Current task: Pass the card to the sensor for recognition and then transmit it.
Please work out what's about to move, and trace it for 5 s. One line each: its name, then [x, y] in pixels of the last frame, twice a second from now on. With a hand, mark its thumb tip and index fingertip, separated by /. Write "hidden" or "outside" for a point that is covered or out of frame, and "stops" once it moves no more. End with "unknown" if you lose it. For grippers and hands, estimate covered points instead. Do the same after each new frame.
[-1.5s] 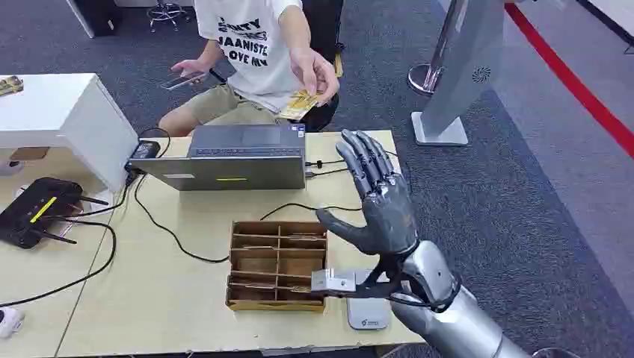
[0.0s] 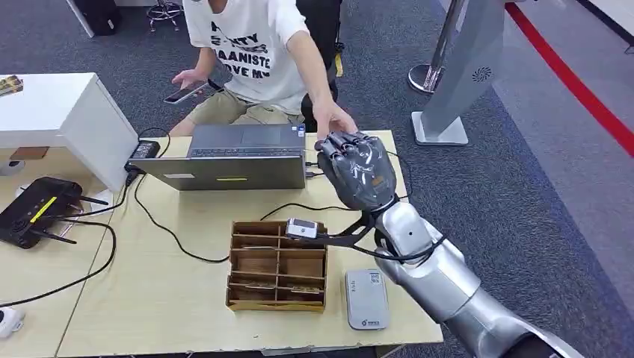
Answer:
yellow patterned card: [335, 150] [356, 187] [377, 224] [384, 256] [372, 281] [363, 291] [359, 293] [359, 290] stops
smartphone: [186, 93] [185, 90] [183, 86] [182, 81] [180, 72] [192, 81] [209, 93] [219, 97] [214, 95] [202, 87] [195, 78]
robot hand: [321, 158]/[318, 145] [353, 190]/[353, 177] [386, 222]/[387, 209] [399, 251]/[402, 238] [384, 275]/[386, 261] [373, 284]/[373, 271] [368, 286]/[369, 274] [368, 282]/[369, 270] stops
human hand on the left: [172, 81]/[192, 95] [175, 78]/[190, 93] [177, 76]/[188, 91] [179, 69]/[186, 87] [182, 56]/[182, 79] [201, 71]/[188, 85] [216, 83]/[202, 96] [223, 87]/[210, 100] [218, 85]/[206, 98] [207, 78]/[196, 90] [207, 70]/[192, 80]
human hand on the right: [323, 139]/[342, 144] [300, 130]/[309, 135] [277, 120]/[277, 126] [254, 113]/[250, 119] [229, 109]/[232, 115] [214, 84]/[203, 97] [225, 86]/[214, 100] [230, 93]/[224, 105] [228, 87]/[219, 103] [214, 81]/[204, 96] [210, 76]/[196, 87]

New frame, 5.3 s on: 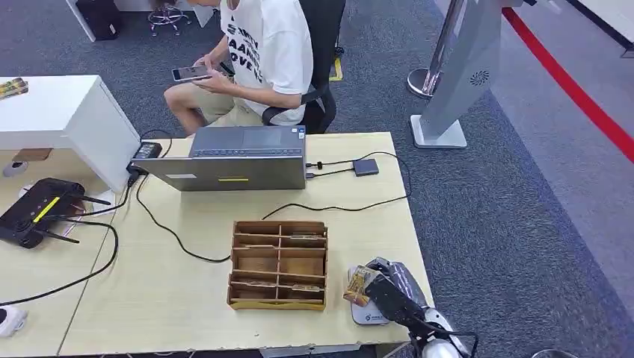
yellow patterned card: [362, 286] [362, 286] [362, 286] [362, 286] [362, 286] [362, 286] [365, 282] [378, 267] [385, 248] [381, 229] [359, 197]
smartphone: [193, 73] [200, 83] [205, 90] [206, 90] [207, 91] [201, 86] [194, 83] [206, 92] [207, 92] [197, 83] [191, 77]
robot hand: [369, 279]/[369, 265] [369, 279]/[369, 265] [369, 279]/[369, 265] [369, 279]/[369, 265] [369, 279]/[369, 265] [369, 279]/[369, 265] [374, 275]/[374, 263] [390, 262]/[391, 250] [399, 246]/[399, 233] [394, 227]/[393, 214] [369, 196]/[368, 183]
human hand on the left: [208, 65]/[191, 75] [204, 75]/[197, 86] [201, 83]/[202, 94] [202, 83]/[202, 95] [202, 82]/[203, 96] [197, 77]/[198, 91] [192, 74]/[195, 87] [202, 85]/[204, 97] [202, 85]/[207, 97] [192, 75]/[201, 88] [190, 68]/[197, 83]
human hand on the right: [209, 72]/[193, 82] [213, 79]/[202, 91] [217, 85]/[209, 98] [218, 89]/[210, 100] [219, 93]/[211, 103] [215, 93]/[210, 103] [218, 107]/[213, 116] [240, 115]/[234, 123] [253, 108]/[249, 118] [262, 106]/[261, 116] [294, 129]/[305, 138]

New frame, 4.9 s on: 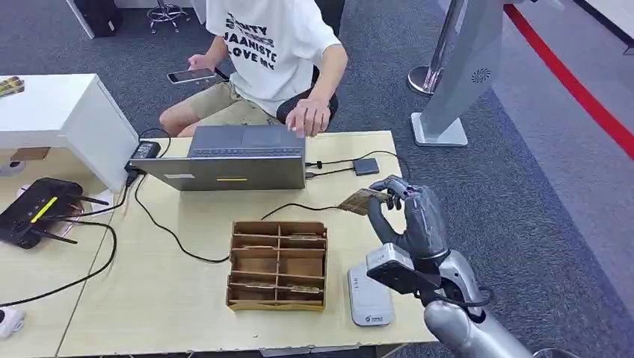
yellow patterned card: [363, 202] [344, 180] [329, 168] [314, 134] [276, 72] [252, 73] [236, 81] [227, 85] hidden [234, 96] [243, 106]
smartphone: [190, 75] [196, 84] [199, 91] [199, 90] [201, 89] [197, 85] [192, 80] [189, 75] [190, 75] [203, 88] [212, 96]
robot hand: [373, 200]/[372, 187] [350, 181]/[350, 167] [331, 170]/[331, 157] [318, 184]/[319, 152] [302, 207]/[315, 144] [310, 224]/[319, 179] [323, 240]/[323, 219] [327, 254]/[323, 239] [319, 263]/[317, 226] [321, 265]/[320, 212] [319, 248]/[316, 216]
human hand on the left: [189, 66]/[196, 81] [192, 75]/[200, 90] [194, 82]/[202, 95] [194, 82]/[204, 94] [194, 83]/[206, 94] [197, 79]/[199, 88] [200, 73]/[190, 79] [199, 67]/[186, 75] [196, 66]/[189, 78] [206, 83]/[196, 90] [206, 91]/[207, 101]
human hand on the right: [289, 125]/[300, 135] [312, 146]/[326, 154] [322, 160]/[337, 167] [313, 128]/[322, 134] [283, 66]/[279, 72] [258, 68]/[253, 75] [241, 75]/[238, 83] [230, 82]/[228, 90] [229, 89]/[227, 97] [241, 95]/[239, 103] [249, 100]/[245, 107]

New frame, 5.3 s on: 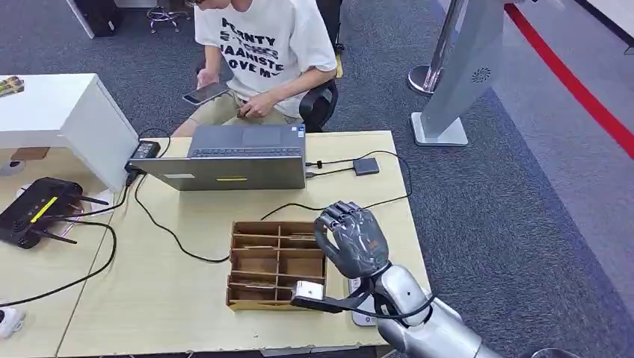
yellow patterned card: [243, 113] [219, 115] [219, 115] [273, 116] [253, 114] [235, 101] [229, 105] [241, 112] [246, 115] [239, 111] [227, 111]
smartphone: [205, 94] [189, 76] [191, 77] [212, 96] [213, 97] [189, 79] [185, 74] [199, 88] [203, 93] [194, 87] [188, 80]
robot hand: [318, 230]/[317, 222] [305, 234]/[301, 212] [296, 242]/[291, 218] [299, 240]/[294, 217] [300, 240]/[295, 218] [298, 235]/[294, 215] [291, 245]/[286, 226] [293, 246]/[289, 229] [296, 247]/[292, 230] [300, 246]/[297, 230] [302, 242]/[300, 229]
human hand on the left: [199, 86]/[205, 99] [188, 67]/[193, 81] [190, 68]/[193, 82] [208, 89]/[208, 101] [206, 92]/[210, 103] [186, 70]/[194, 85] [185, 65]/[190, 79] [195, 80]/[199, 93] [198, 86]/[203, 98] [192, 77]/[197, 92] [188, 71]/[193, 86]
human hand on the right: [245, 105]/[240, 113] [220, 106]/[217, 113] [223, 107]/[221, 115] [269, 104]/[270, 112] [255, 102]/[253, 111] [234, 96]/[236, 106] [224, 94]/[228, 105] [237, 100]/[240, 110] [243, 101]/[245, 111] [236, 97]/[239, 108] [225, 98]/[225, 109]

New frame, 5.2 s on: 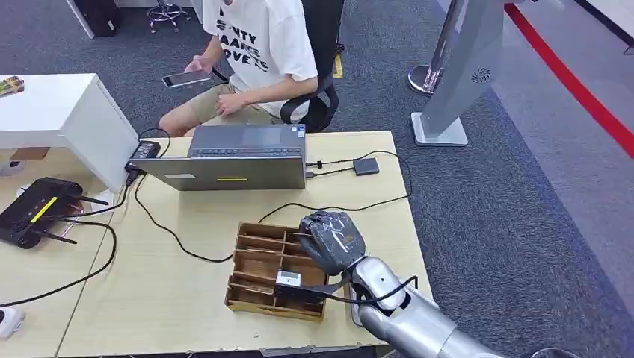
yellow patterned card: [221, 112] [254, 120] [255, 119] [281, 121] [332, 137] [336, 149] hidden hidden hidden hidden [336, 149]
yellow patterned card: [305, 235] [305, 234] [304, 235] [295, 230] [294, 218] [294, 185] [297, 155] [300, 141] [316, 128] [346, 122] [360, 148]
smartphone: [186, 78] [200, 92] [211, 96] [204, 94] [199, 91] [202, 93] [201, 94] [197, 92] [196, 92] [204, 95] [215, 97]
robot hand: [302, 240]/[301, 228] [303, 239]/[301, 228] [300, 240]/[298, 228] [295, 237]/[293, 225] [294, 228]/[293, 215] [294, 196]/[292, 183] [297, 165]/[295, 152] [299, 150]/[298, 136] [298, 157]/[297, 125] [293, 185]/[304, 119] [290, 239]/[317, 153]
human hand on the left: [187, 69]/[191, 84] [196, 84]/[203, 98] [205, 91]/[209, 102] [199, 87]/[204, 99] [193, 83]/[202, 96] [195, 87]/[205, 98] [194, 87]/[204, 99] [191, 84]/[201, 97] [191, 84]/[199, 97] [198, 89]/[205, 100] [206, 93]/[214, 102]
human hand on the right: [219, 100]/[218, 110] [252, 108]/[250, 117] [255, 106]/[252, 115] [281, 112]/[283, 118] [329, 133]/[339, 135] [323, 131]/[336, 137] [316, 119]/[330, 126] [312, 122]/[326, 128] [319, 124]/[330, 128] [340, 122]/[352, 124] [358, 142]/[371, 142]

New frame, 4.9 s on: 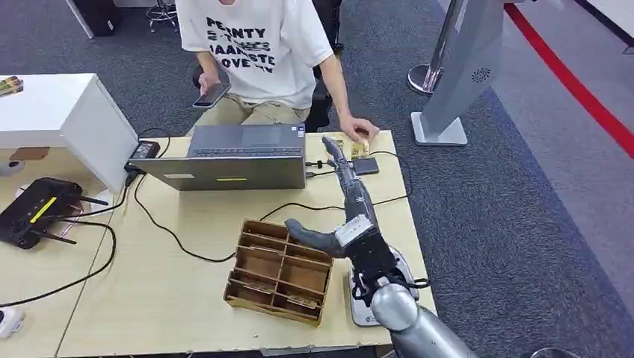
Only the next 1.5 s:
smartphone: [211, 95] [229, 103] [245, 102] [245, 97]
robot hand: [287, 222]/[324, 138] [302, 305]/[287, 213] [342, 357]/[271, 289] [332, 357]/[263, 326]
human hand on the left: [203, 91]/[210, 100] [216, 102]/[228, 109] [234, 100]/[242, 108] [233, 96]/[243, 104]

